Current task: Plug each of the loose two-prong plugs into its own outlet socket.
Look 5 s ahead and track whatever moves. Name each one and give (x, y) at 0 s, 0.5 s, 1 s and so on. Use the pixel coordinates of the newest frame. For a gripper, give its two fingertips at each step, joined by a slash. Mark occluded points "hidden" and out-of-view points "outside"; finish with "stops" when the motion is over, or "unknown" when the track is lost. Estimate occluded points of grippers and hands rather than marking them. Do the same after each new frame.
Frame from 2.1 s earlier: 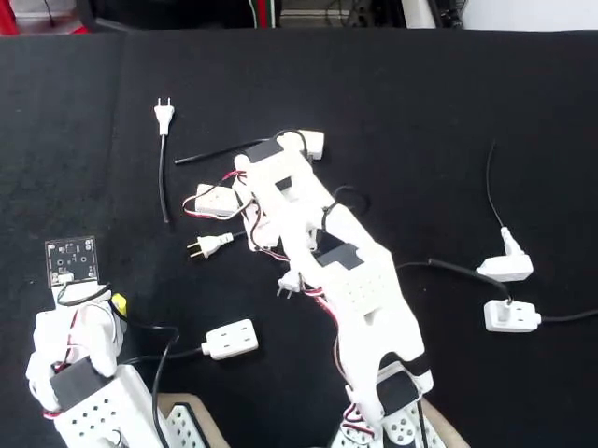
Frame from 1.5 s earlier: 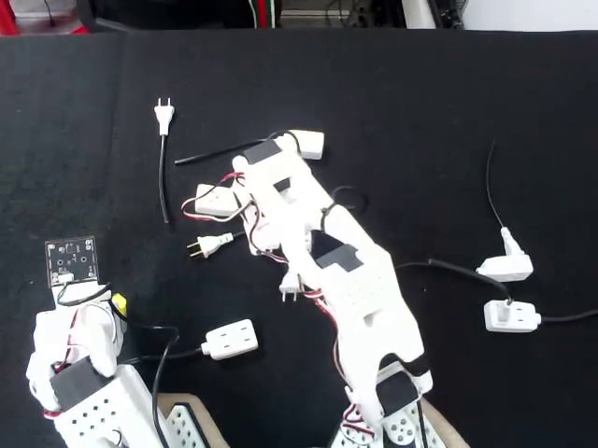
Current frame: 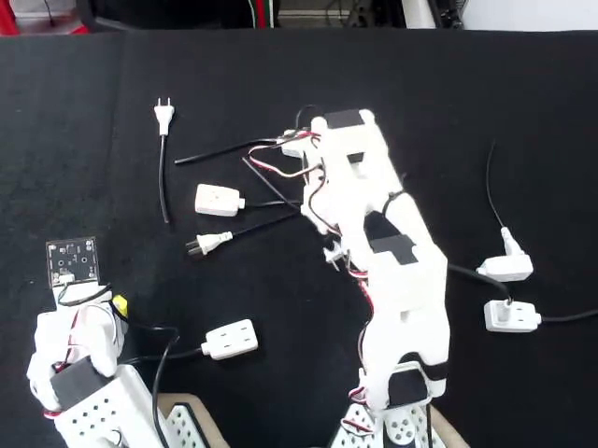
white two-prong plug: (331, 249) (334, 249) (325, 249) (301, 239) (283, 230) hidden (306, 247) (306, 247) (306, 249) (306, 252) (303, 269)
right gripper: (323, 250)/(337, 240) (326, 251)/(340, 241) (317, 250)/(331, 240) (293, 239)/(307, 229) (287, 238)/(299, 227) (305, 252)/(312, 239) (306, 254)/(310, 240) (308, 255)/(308, 240) (310, 256)/(308, 242) (311, 258)/(308, 243) (307, 276)/(304, 261)

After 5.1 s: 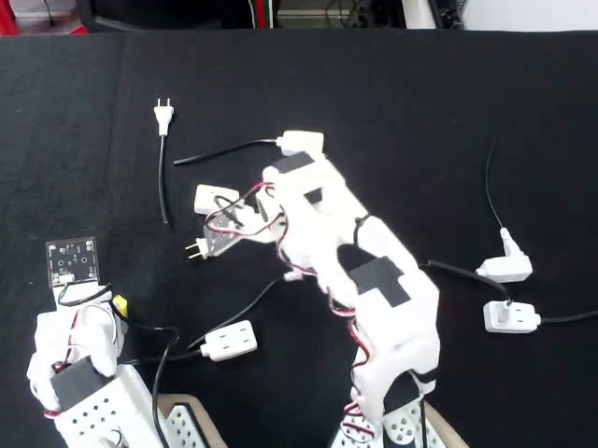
white two-prong plug: (302, 273) (302, 279) hidden hidden hidden (273, 200) (266, 219) (259, 234) (276, 241) (302, 247) (324, 248)
left gripper: (111, 296)/(119, 298) (111, 296)/(119, 298) (111, 296)/(119, 298) (111, 296)/(119, 298) (164, 271)/(192, 281) (179, 240)/(225, 249) (201, 236)/(244, 252) (216, 239)/(256, 263) (213, 256)/(249, 278) (207, 280)/(237, 301) (206, 310)/(227, 335)
right gripper: (306, 280)/(303, 265) (306, 285)/(303, 271) (299, 224)/(306, 212) (293, 162)/(308, 154) (276, 167)/(293, 163) (263, 202)/(282, 194) (253, 219)/(275, 212) (247, 234)/(269, 229) (264, 240)/(286, 235) (291, 244)/(312, 241) (313, 245)/(333, 244)

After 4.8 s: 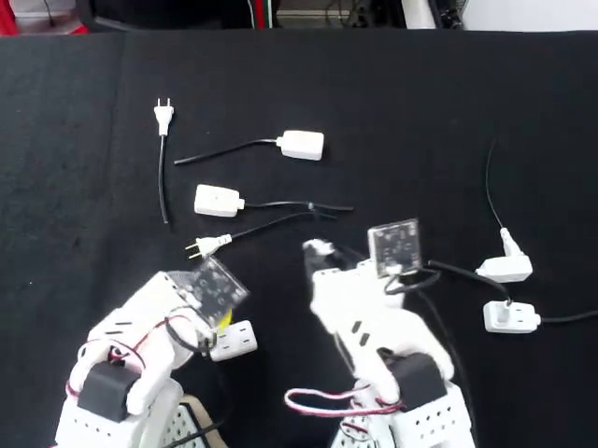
white two-prong plug: (318, 250) (332, 245) (341, 243) (343, 243) (352, 241) (352, 241) (343, 242) (298, 252) (269, 268) (272, 266) (277, 259)
white outlet socket block: (230, 340) (230, 340) (230, 340) (229, 335) hidden hidden (251, 282) stops
left gripper: (204, 295)/(230, 315) (209, 332)/(223, 367) (218, 330)/(230, 364) (222, 325)/(231, 352) (229, 299)/(240, 323) (237, 285)/(250, 305) (239, 290)/(250, 300) (202, 285)/(211, 293) (175, 293)/(181, 299) stops
right gripper: (307, 246)/(327, 245) (322, 243)/(342, 242) (331, 240)/(352, 240) (333, 240)/(353, 240) (341, 237)/(362, 239) (341, 237)/(362, 239) (332, 239)/(353, 240) (288, 252)/(308, 247) (260, 269)/(279, 262) (263, 268)/(282, 261) (265, 262)/(285, 255)

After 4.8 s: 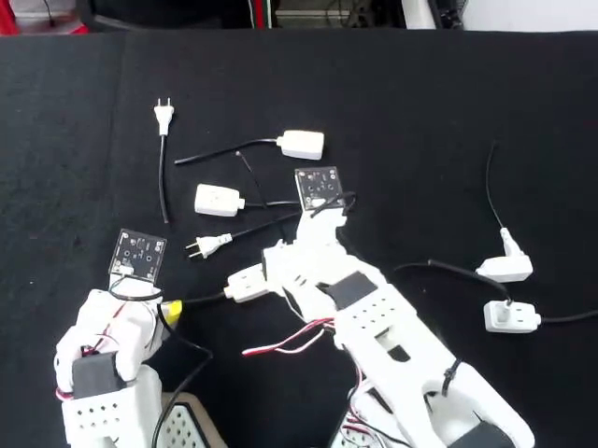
white two-prong plug: (278, 258) (275, 260) (272, 263) (274, 261) (277, 259) (258, 273) (271, 267) (282, 259) (298, 235) (351, 190) (364, 186)
white outlet socket block: (251, 283) (252, 283) (252, 283) (252, 282) (254, 281) (240, 292) (248, 282) (253, 275) (248, 280) (251, 287) (257, 278)
left gripper: (175, 296)/(181, 302) (175, 296)/(181, 302) (175, 296)/(181, 302) (175, 296)/(181, 302) (175, 296)/(181, 302) (175, 296)/(181, 302) (175, 296)/(181, 303) (175, 297)/(180, 304) (183, 295)/(191, 304) (218, 282)/(242, 299) (222, 250)/(269, 269)
right gripper: (266, 260)/(286, 254) (264, 263)/(283, 256) (261, 266)/(281, 259) (263, 265)/(282, 258) (265, 263)/(285, 256) (248, 275)/(267, 267) (261, 271)/(280, 262) (272, 263)/(292, 255) (287, 238)/(308, 232) (339, 191)/(360, 189) (351, 186)/(372, 186)

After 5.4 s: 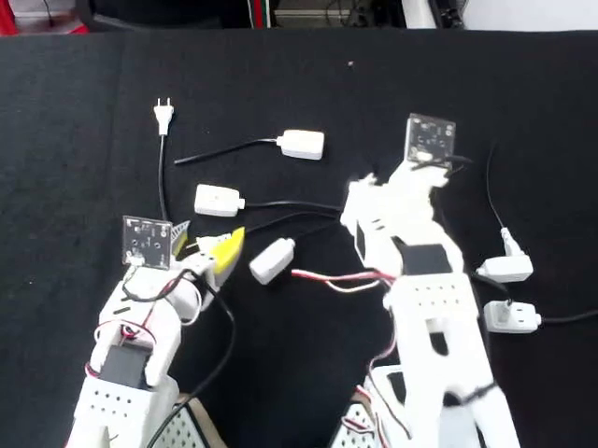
white two-prong plug: (365, 186) (402, 185) (438, 185) (438, 185) (438, 185) (435, 184) stops
white outlet socket block: (273, 260) (273, 260) (273, 260) hidden hidden (166, 261) (167, 271) (168, 278) (168, 278) (167, 279) (154, 289)
left gripper: (189, 222)/(244, 228) (227, 238)/(275, 253) (265, 253)/(306, 279) (266, 250)/(299, 271) (240, 245)/(267, 253) (182, 256)/(206, 249) (155, 268)/(178, 255) (150, 260)/(179, 249) (145, 246)/(177, 241) (148, 252)/(168, 258) (136, 266)/(149, 275)
right gripper: (353, 185)/(374, 186) (389, 181)/(411, 187) (425, 177)/(448, 188) (425, 177)/(448, 188) (425, 177)/(448, 188) (422, 177)/(444, 187) stops

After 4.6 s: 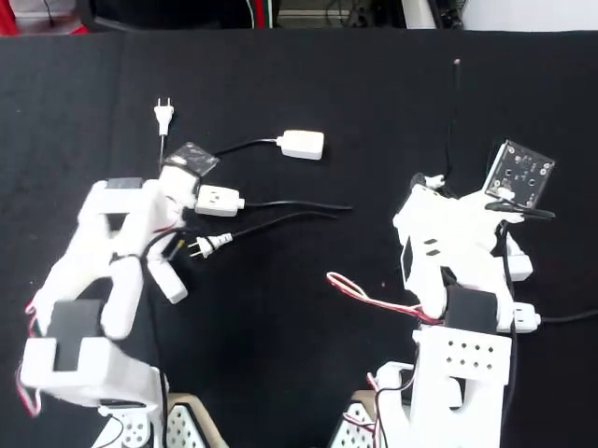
white two-prong plug: (432, 184) (432, 184) (432, 184) (431, 185) (431, 186) (431, 186) (431, 186) (431, 186) (419, 188) (400, 191) (365, 199)
white outlet socket block: (166, 279) (151, 291) (152, 291) (160, 288) (170, 281) (186, 268) hidden hidden hidden hidden hidden
left gripper: (148, 253)/(166, 259) (133, 270)/(145, 279) (126, 278)/(136, 291) (147, 281)/(160, 293) (170, 279)/(185, 291) (190, 263)/(205, 275) (188, 260)/(199, 277) (187, 258)/(193, 278) (204, 258)/(212, 278) (235, 260)/(248, 276) (250, 264)/(267, 277)
right gripper: (419, 176)/(441, 187) (419, 176)/(441, 187) (419, 176)/(441, 187) (418, 177)/(440, 188) (418, 178)/(440, 189) (418, 178)/(440, 189) (418, 178)/(440, 189) (418, 178)/(440, 189) (406, 181)/(429, 190) (388, 186)/(409, 193) (353, 195)/(375, 199)

